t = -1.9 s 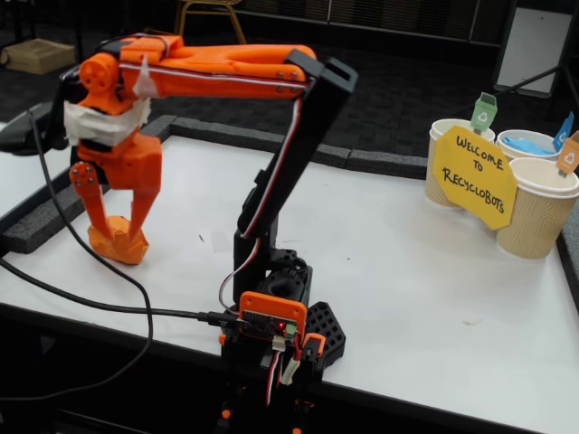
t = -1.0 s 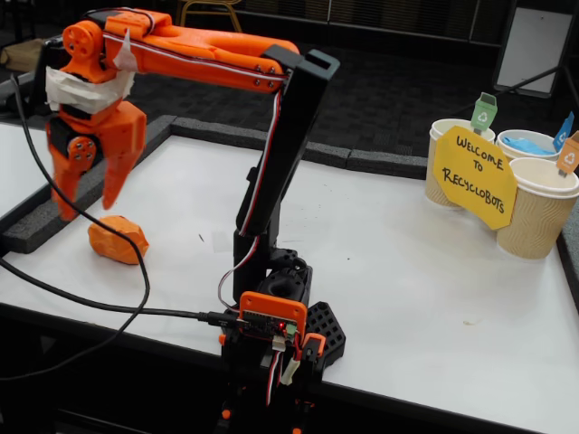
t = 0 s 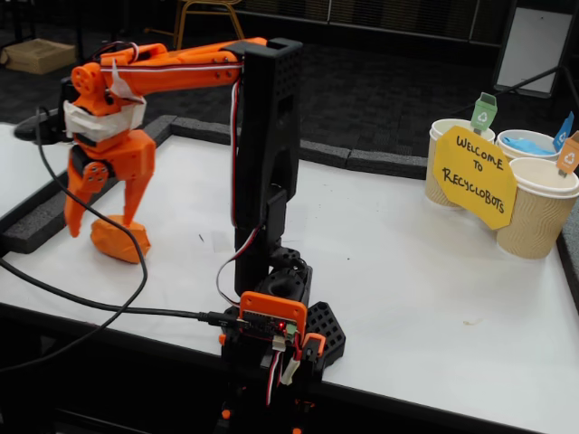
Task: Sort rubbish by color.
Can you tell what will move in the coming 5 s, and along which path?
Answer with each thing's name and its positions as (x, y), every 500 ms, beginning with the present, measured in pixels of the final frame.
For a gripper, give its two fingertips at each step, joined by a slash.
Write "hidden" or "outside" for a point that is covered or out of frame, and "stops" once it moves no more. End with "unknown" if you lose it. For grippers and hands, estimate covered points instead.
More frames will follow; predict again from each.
crumpled orange paper: (120, 239) (116, 243) (117, 243) (129, 240) (169, 166) (209, 93) (333, 49) (445, 85) (502, 104) (547, 114) (572, 125)
gripper: (123, 232)/(97, 237) (143, 215)/(117, 220) (140, 235)/(117, 241) (145, 246)/(141, 247) (167, 173)/(163, 172) (215, 99)/(213, 96) (317, 60)/(316, 56) (434, 103)/(434, 99) (461, 120)/(461, 116) (524, 109)/(526, 106) (547, 140)/(548, 137)

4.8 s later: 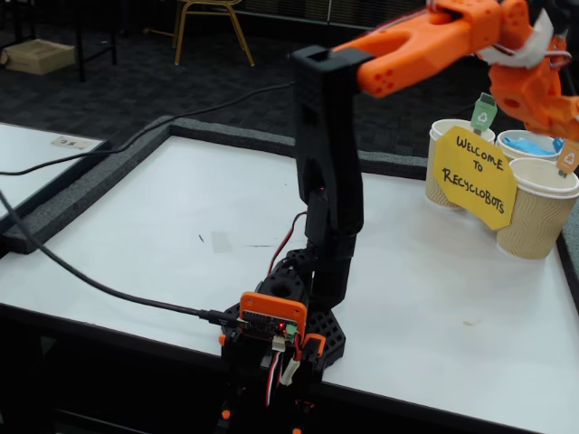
crumpled orange paper: (574, 120) (569, 131) (557, 149) (546, 167) stops
gripper: (549, 127)/(551, 124) (545, 142)/(548, 137) (538, 150)/(547, 135) (526, 145)/(530, 138) (461, 55)/(461, 55) (294, 60)/(294, 60) (206, 126)/(206, 125) (155, 159)/(155, 159) (235, 127)/(235, 126) (389, 151)/(389, 151) (473, 228)/(473, 228)

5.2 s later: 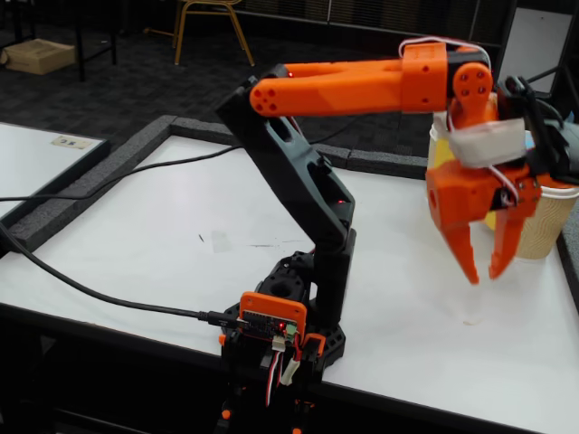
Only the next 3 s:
gripper: (475, 278)/(475, 278) (470, 239)/(470, 239) (371, 176)/(371, 176) (343, 155)/(343, 155) (339, 184)/(339, 184) (330, 222)/(330, 222) (330, 227)/(330, 227)

